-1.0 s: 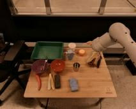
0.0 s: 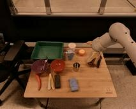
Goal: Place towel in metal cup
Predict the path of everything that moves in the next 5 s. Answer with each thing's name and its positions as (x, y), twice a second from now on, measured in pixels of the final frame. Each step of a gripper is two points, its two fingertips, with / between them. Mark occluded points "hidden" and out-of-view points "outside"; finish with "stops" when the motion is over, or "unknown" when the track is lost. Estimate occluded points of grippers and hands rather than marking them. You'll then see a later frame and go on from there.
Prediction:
robot's right gripper: (88, 61)/(84, 46) (88, 61)/(84, 47) (88, 61)/(84, 47) (88, 61)/(82, 47) (87, 61)/(82, 47) (87, 60)/(82, 46) (87, 60)/(82, 46) (85, 57)/(81, 43) (81, 57)/(78, 43) (81, 57)/(78, 43) (78, 56)/(74, 43)

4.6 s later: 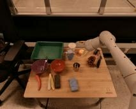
small blue-grey towel: (70, 52) (70, 52) (70, 52) (70, 52) (70, 51) (70, 50) (71, 53) (74, 59) (76, 63) (76, 62) (75, 63)
robot's right gripper: (81, 57)/(78, 43) (78, 56)/(74, 44) (76, 58)/(72, 46) (75, 59)/(70, 47) (72, 58)/(69, 51) (71, 53)/(71, 52) (73, 50)/(72, 49) (74, 58)/(74, 57) (79, 63)/(79, 62) (80, 62)/(79, 59) (78, 66)/(75, 56)

